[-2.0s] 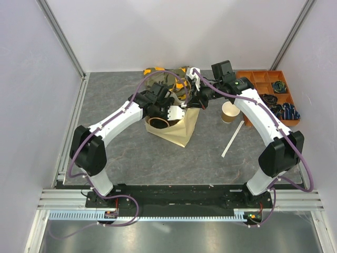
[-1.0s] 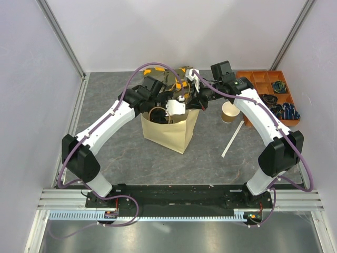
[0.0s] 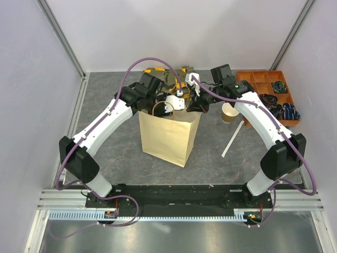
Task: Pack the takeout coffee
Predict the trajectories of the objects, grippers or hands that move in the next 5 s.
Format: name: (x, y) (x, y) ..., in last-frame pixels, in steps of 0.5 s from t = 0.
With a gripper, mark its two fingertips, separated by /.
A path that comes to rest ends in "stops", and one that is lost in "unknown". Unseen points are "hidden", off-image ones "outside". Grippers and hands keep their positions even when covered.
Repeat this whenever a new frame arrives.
paper bag with handles: (170, 135) (169, 134) (169, 132) (172, 129) (174, 135) (179, 141) (179, 135) (175, 127) (174, 123) stops
coffee cup with black lid: hidden hidden hidden (161, 130) (161, 137) (164, 142) (164, 140) hidden hidden hidden hidden
robot's left gripper: (164, 108)/(164, 116) (164, 105)/(165, 111) (160, 98)/(162, 104) (147, 80)/(155, 89) (140, 80)/(150, 87) (138, 86)/(148, 93) (138, 90)/(147, 97) (129, 90)/(141, 94) (130, 92)/(141, 95) (130, 92)/(142, 96) (131, 89)/(143, 93)
robot's right gripper: (187, 110)/(187, 110) (188, 111)/(188, 111) (188, 110)/(188, 110) (190, 112)/(190, 112) (191, 117)/(191, 117) (191, 120)/(191, 120) (186, 115)/(186, 115) (181, 107)/(181, 107) (179, 104)/(179, 95) (179, 106)/(180, 87) (189, 88)/(196, 69)

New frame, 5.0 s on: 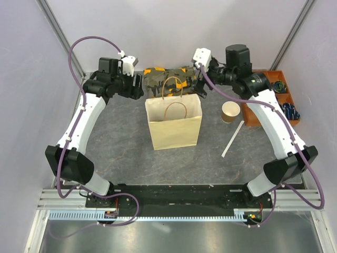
white wrapped straw: (233, 139) (233, 139) (233, 139) (233, 139) (233, 139) (234, 135) (234, 86) (207, 62) (187, 79) (184, 92) hidden
robot's left gripper: (131, 89)/(143, 93) (123, 88)/(140, 90) (115, 95)/(131, 94) (113, 96)/(129, 95) (113, 96)/(129, 95) (114, 97)/(130, 96) (114, 92)/(130, 91) (112, 79)/(129, 79) (111, 80)/(128, 80) (110, 83)/(127, 83) (110, 83)/(127, 83)
robot's right gripper: (189, 88)/(196, 69) (228, 84)/(248, 79) (237, 117)/(249, 121) (235, 129)/(240, 131) (235, 131)/(238, 132) (238, 134)/(238, 134) (248, 82)/(248, 82) (209, 51)/(209, 51) (185, 74)/(185, 74) (182, 89)/(182, 89) (179, 99)/(183, 81)

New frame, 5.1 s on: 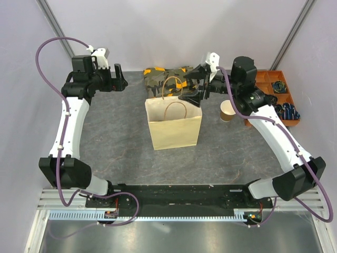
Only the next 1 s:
robot's left gripper: (109, 83)/(126, 83) (101, 68)/(116, 67) (100, 82)/(114, 79)
robot's right gripper: (179, 96)/(184, 77) (212, 47)/(227, 36) (251, 64)/(266, 66)

